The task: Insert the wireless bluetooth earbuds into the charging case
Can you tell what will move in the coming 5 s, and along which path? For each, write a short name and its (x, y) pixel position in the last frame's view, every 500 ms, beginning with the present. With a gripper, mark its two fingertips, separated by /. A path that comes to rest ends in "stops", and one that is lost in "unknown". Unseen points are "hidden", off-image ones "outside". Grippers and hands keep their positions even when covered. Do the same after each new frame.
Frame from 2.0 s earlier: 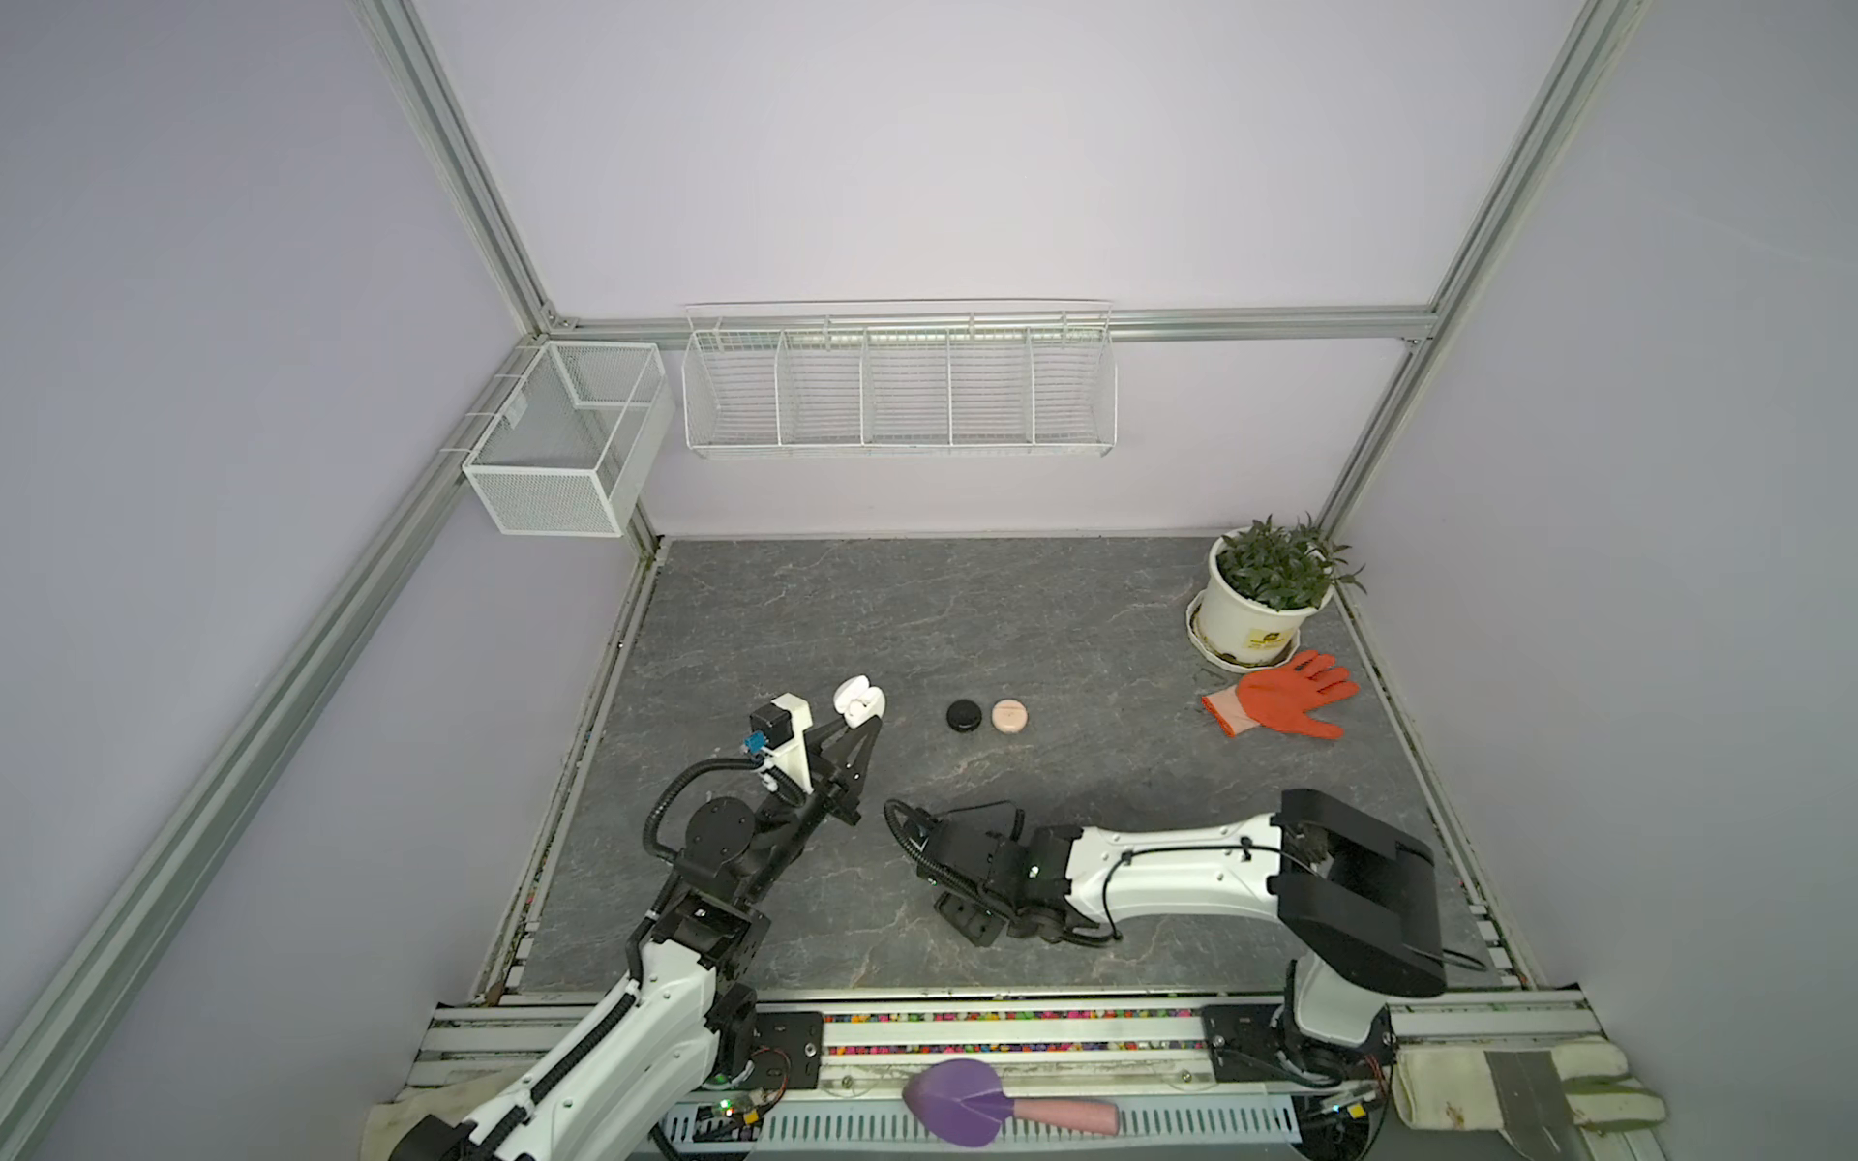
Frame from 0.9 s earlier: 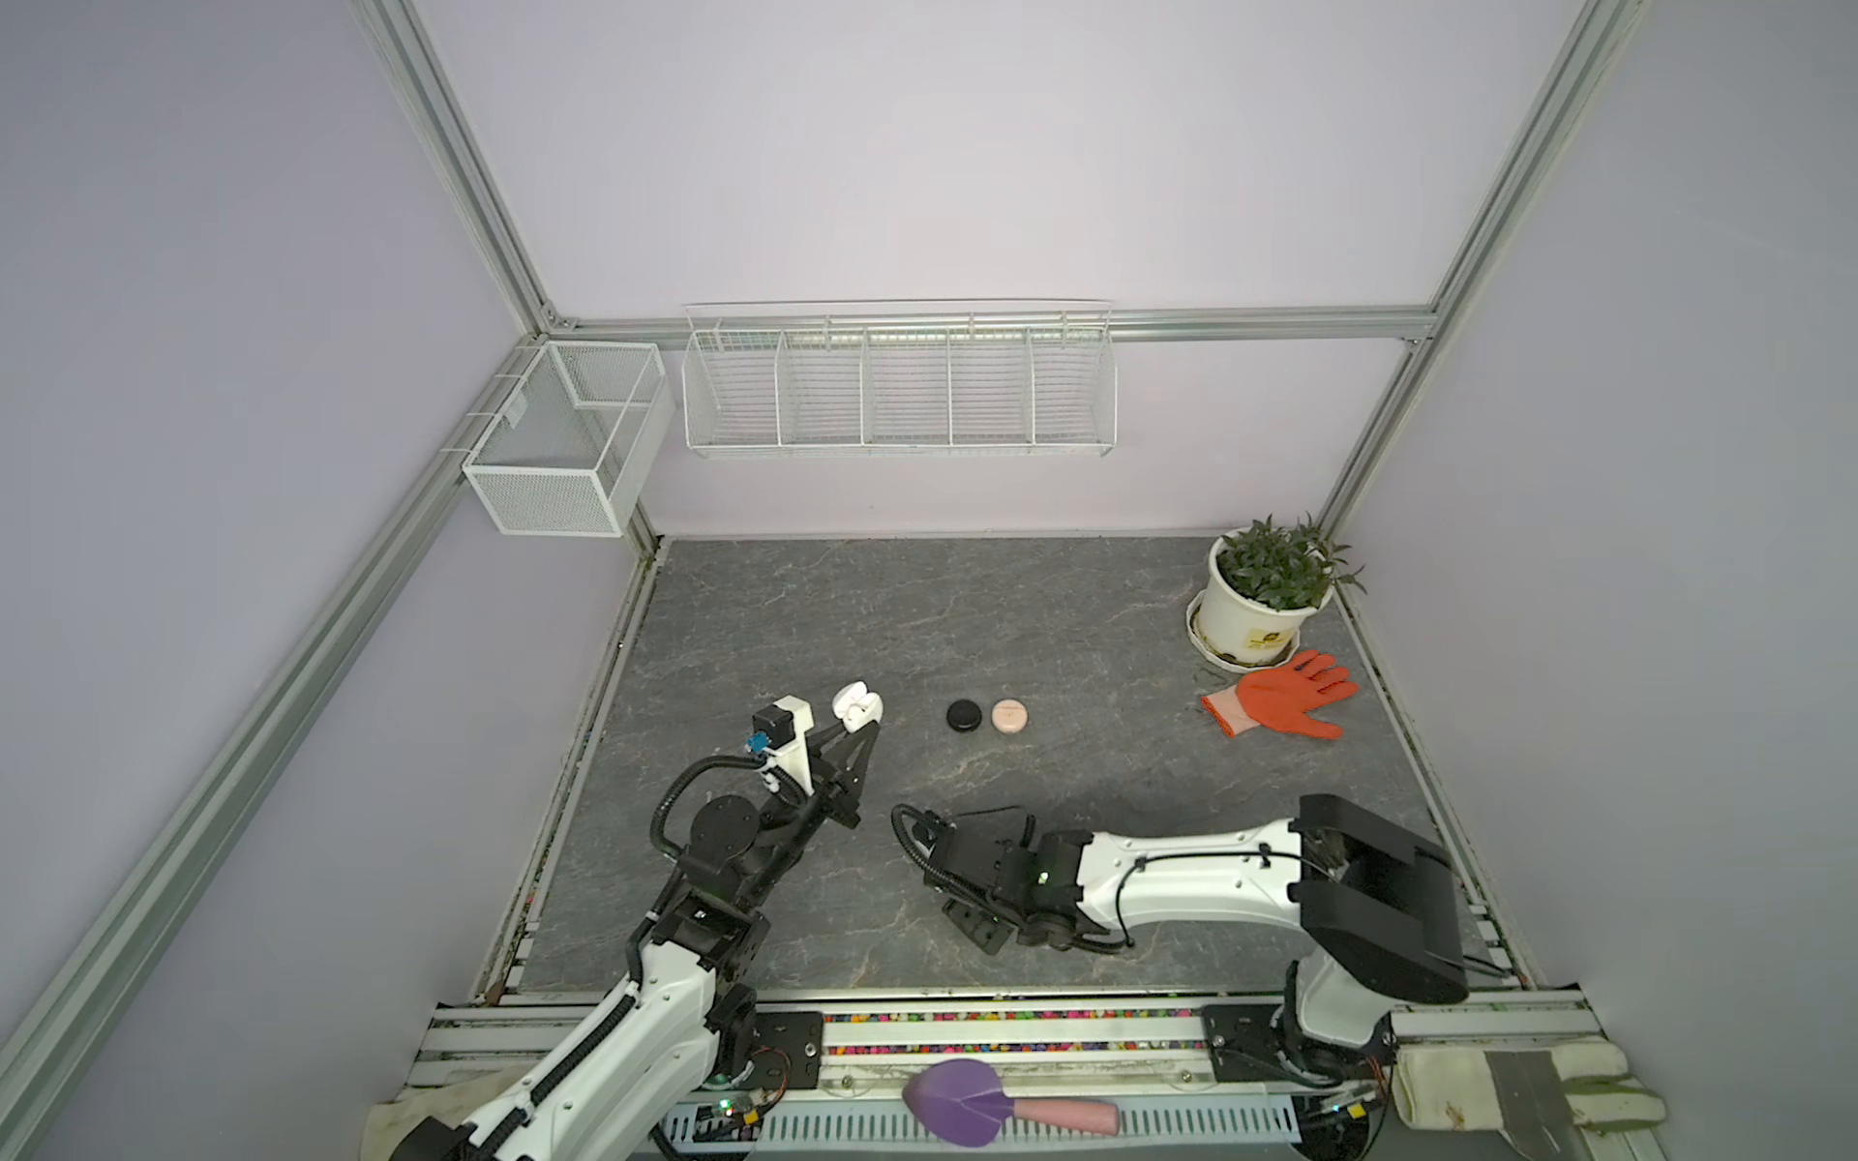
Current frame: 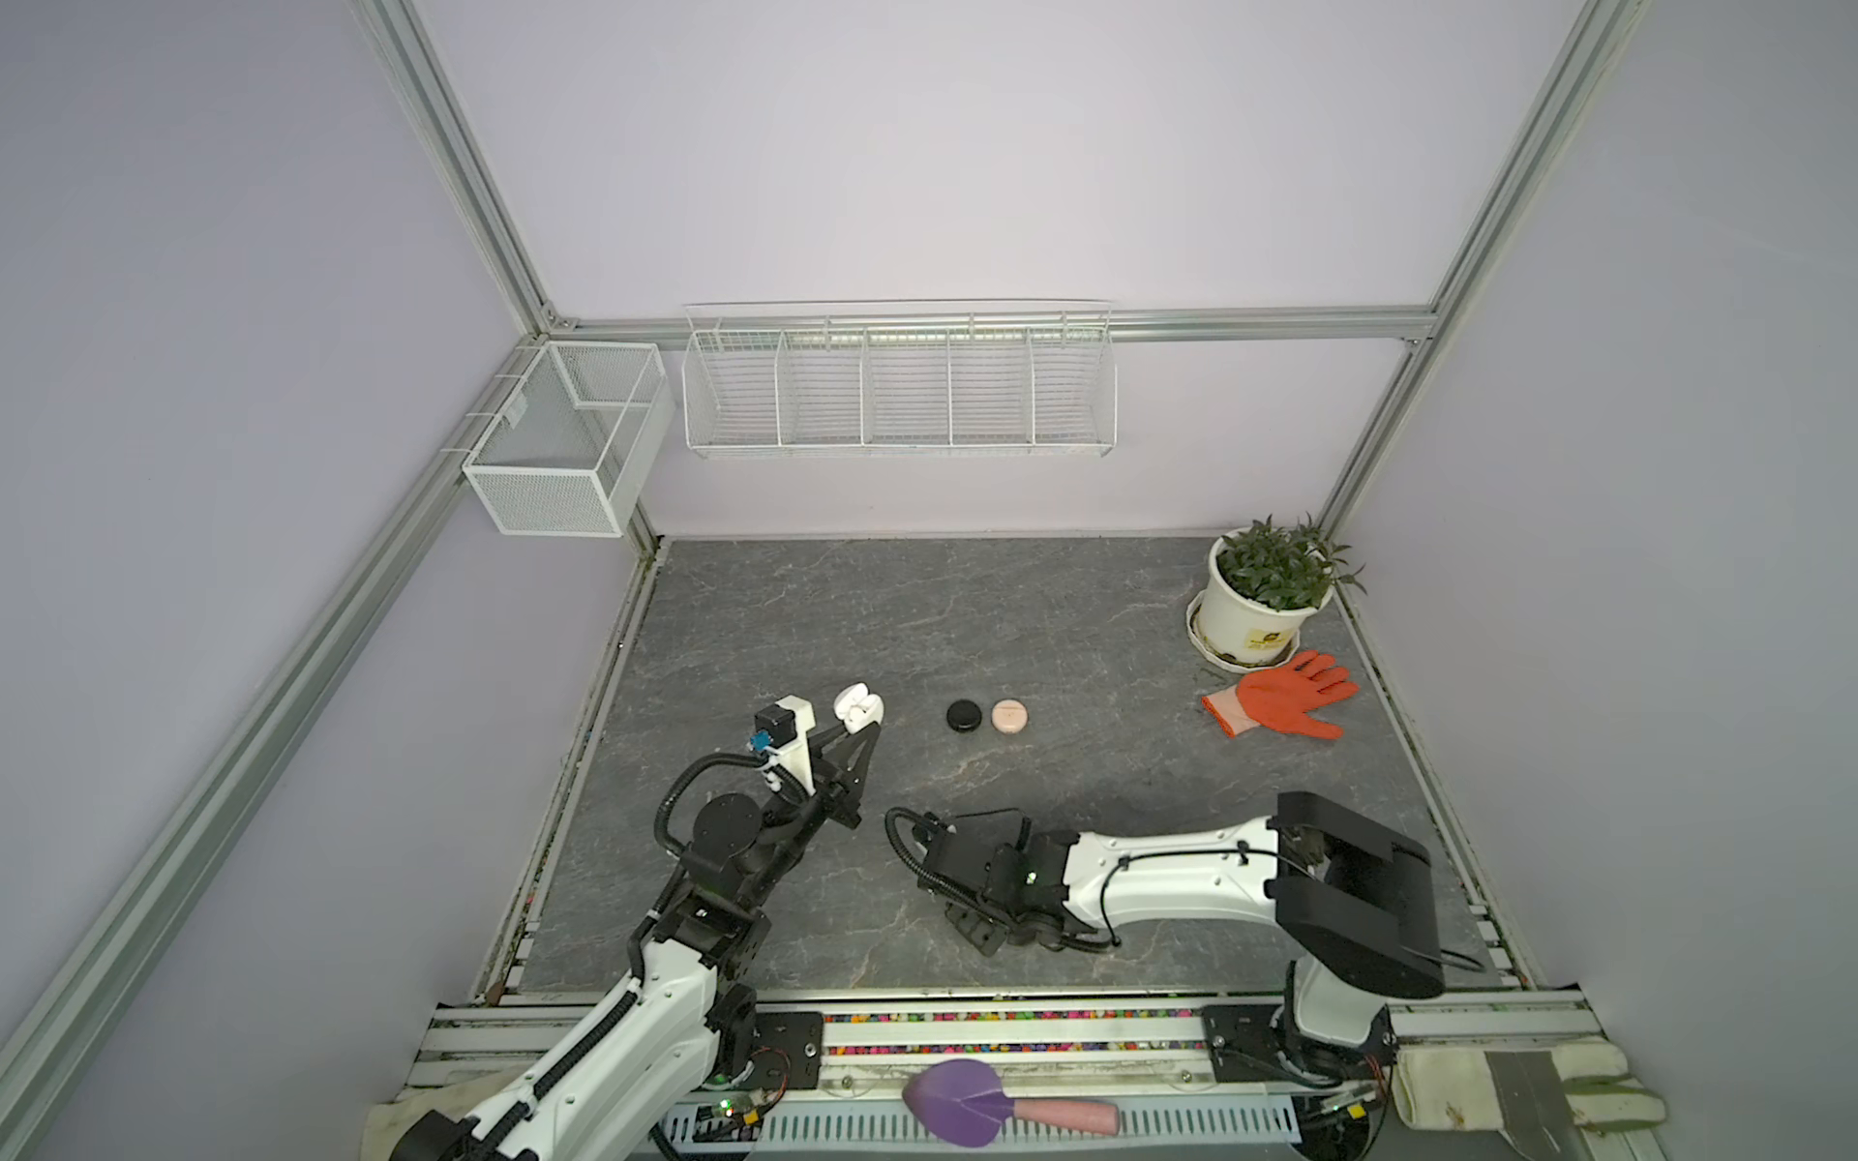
white charging case: (859, 705) (859, 705) (859, 707) (859, 708) (859, 708) (859, 708) (859, 708) (859, 708) (869, 711) (898, 714) (929, 716)
left gripper: (842, 720)/(877, 723) (842, 720)/(877, 723) (842, 722)/(877, 725) (844, 723)/(878, 726) (843, 723)/(878, 726) (842, 723)/(877, 726) (842, 723)/(877, 726) (842, 723)/(877, 726) (854, 725)/(889, 728) (883, 724)/(916, 735) (914, 723)/(944, 742)
right gripper: (949, 903)/(961, 885) (949, 900)/(958, 885) (947, 896)/(954, 885) (946, 894)/(952, 885) (946, 894)/(952, 885) (946, 894)/(952, 885) (946, 894)/(952, 885) (946, 894)/(952, 885) (966, 867)/(972, 858) (975, 796)/(980, 788) (980, 720)/(986, 712)

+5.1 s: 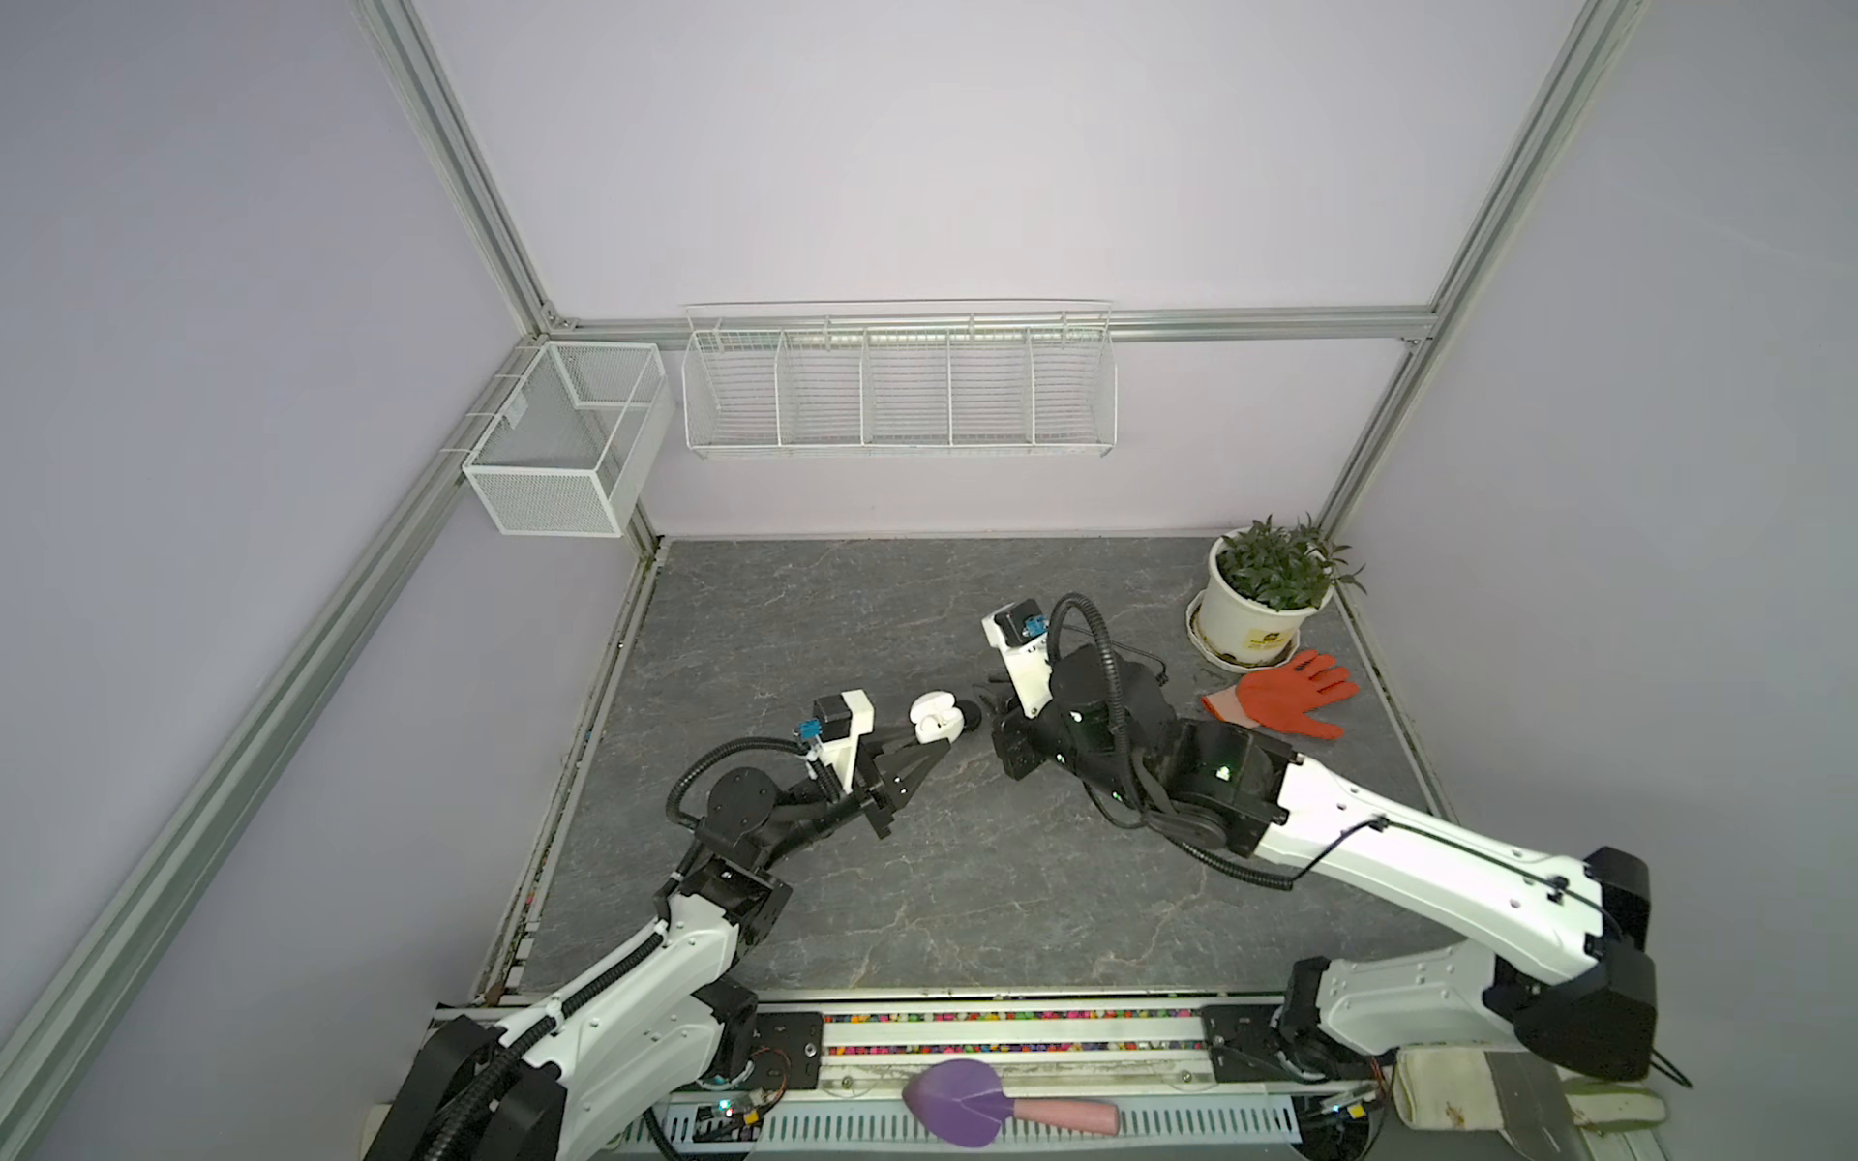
white charging case: (935, 717) (932, 717) (929, 720) (930, 720) (934, 721) (939, 722) (954, 740) (975, 766) (988, 782) stops
white earbud: hidden (935, 717) (929, 720) (931, 723) (938, 725) (946, 728) (962, 746) (983, 772) (993, 788) stops
left gripper: (920, 723)/(949, 743) (918, 725)/(947, 743) (915, 729)/(943, 746) (915, 729)/(944, 746) (919, 730)/(948, 747) (922, 731)/(951, 748) (938, 744)/(962, 765) (959, 765)/(980, 789) (970, 777)/(989, 805) stops
right gripper: (981, 705)/(987, 697) (943, 700)/(948, 692) (926, 706)/(932, 697) (928, 708)/(934, 700) (939, 708)/(945, 701) (951, 708)/(956, 702) (977, 731)/(983, 724) (996, 755)/(1002, 747) (986, 770)/(993, 768) (983, 781)/(992, 781) (984, 784)/(992, 784)

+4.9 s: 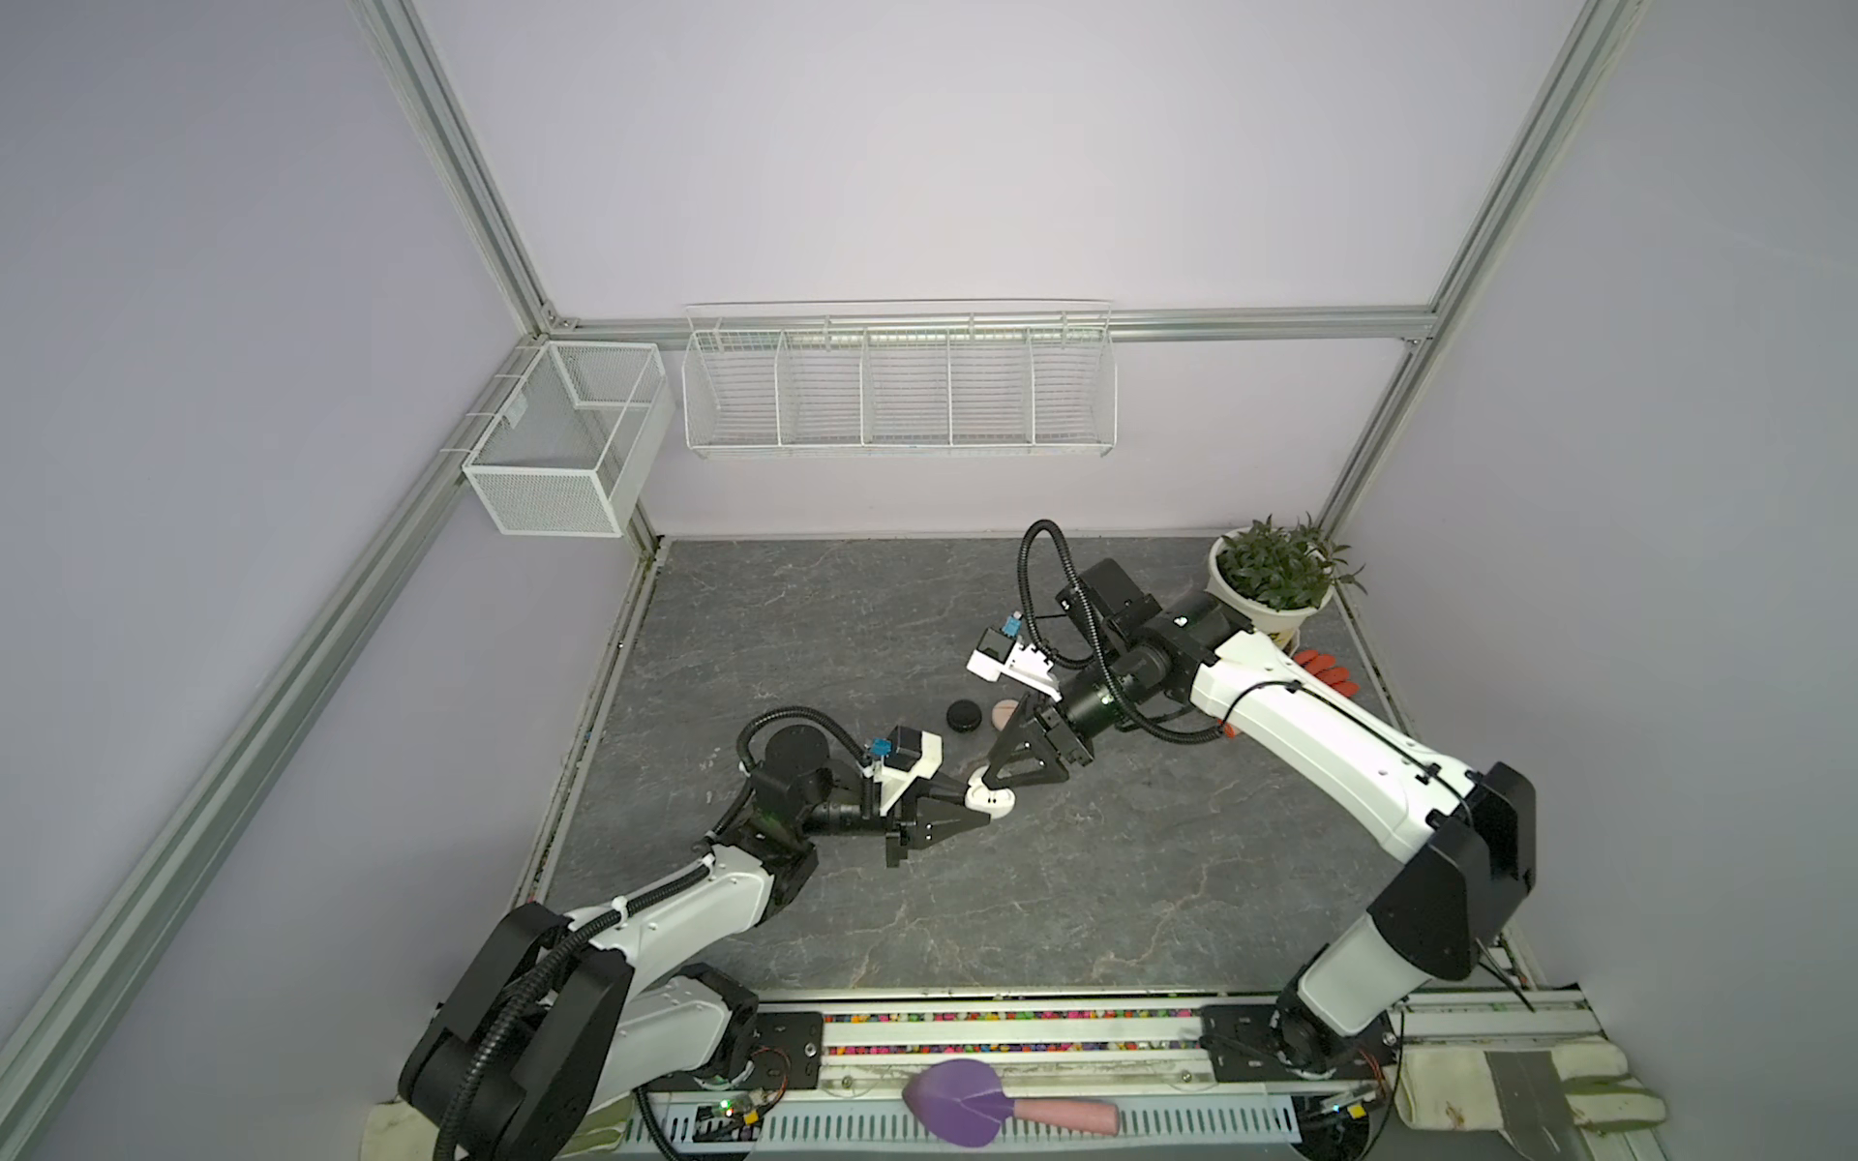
white charging case: (990, 795) (990, 795) (990, 797) (990, 800) (985, 798) (980, 794) (979, 793) (994, 778) (1021, 755) (1048, 731) (1057, 731)
left gripper: (975, 789)/(990, 819) (975, 787)/(990, 816) (975, 787)/(990, 816) (975, 788)/(990, 817) (972, 788)/(986, 817) (969, 786)/(984, 815) (967, 784)/(984, 813) (952, 764)/(978, 793) (927, 732)/(968, 759) (903, 700)/(958, 726) (903, 697)/(958, 726)
right gripper: (984, 781)/(993, 781) (981, 795)/(990, 795) (981, 793)/(990, 795) (981, 794)/(990, 801) (978, 785)/(986, 804) (975, 777)/(984, 804) (973, 776)/(984, 804) (989, 762)/(1000, 788) (1017, 739)/(1027, 761) (1045, 717)/(1054, 734) (1054, 714)/(1060, 731)

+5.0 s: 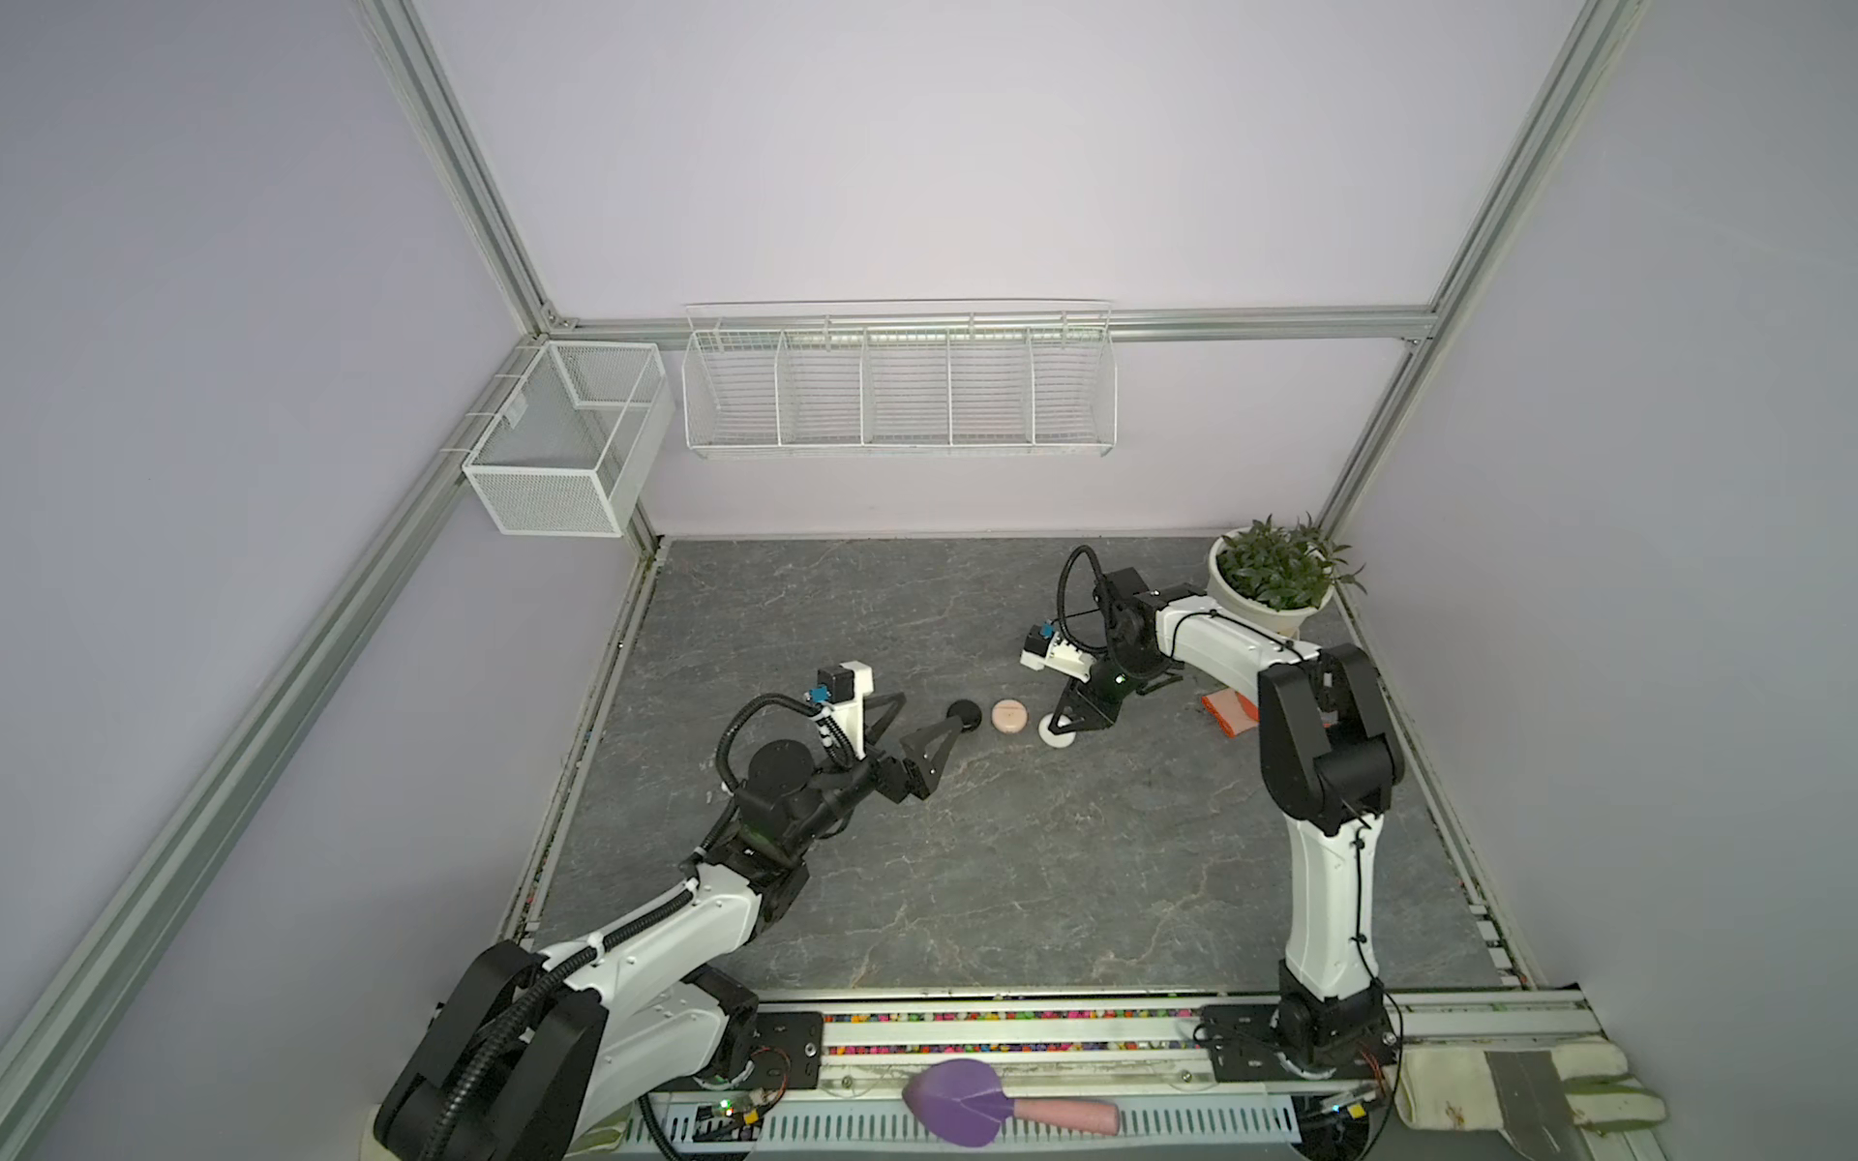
left gripper: (903, 697)/(958, 726) (903, 697)/(958, 726) (898, 702)/(955, 729) (894, 708)/(951, 732) (875, 704)/(932, 724) (833, 686)/(890, 697) (792, 668)/(848, 670) (761, 676)/(815, 676) (731, 691)/(784, 691) (720, 676)/(775, 676) (720, 676)/(775, 676)
right gripper: (1054, 714)/(1060, 731) (1051, 702)/(1060, 720) (1039, 707)/(1054, 728) (1026, 711)/(1048, 735) (1034, 713)/(1059, 742) (1071, 711)/(1094, 746) (1107, 709)/(1128, 751) (1156, 700)/(1174, 745) (1208, 691)/(1222, 737) stops

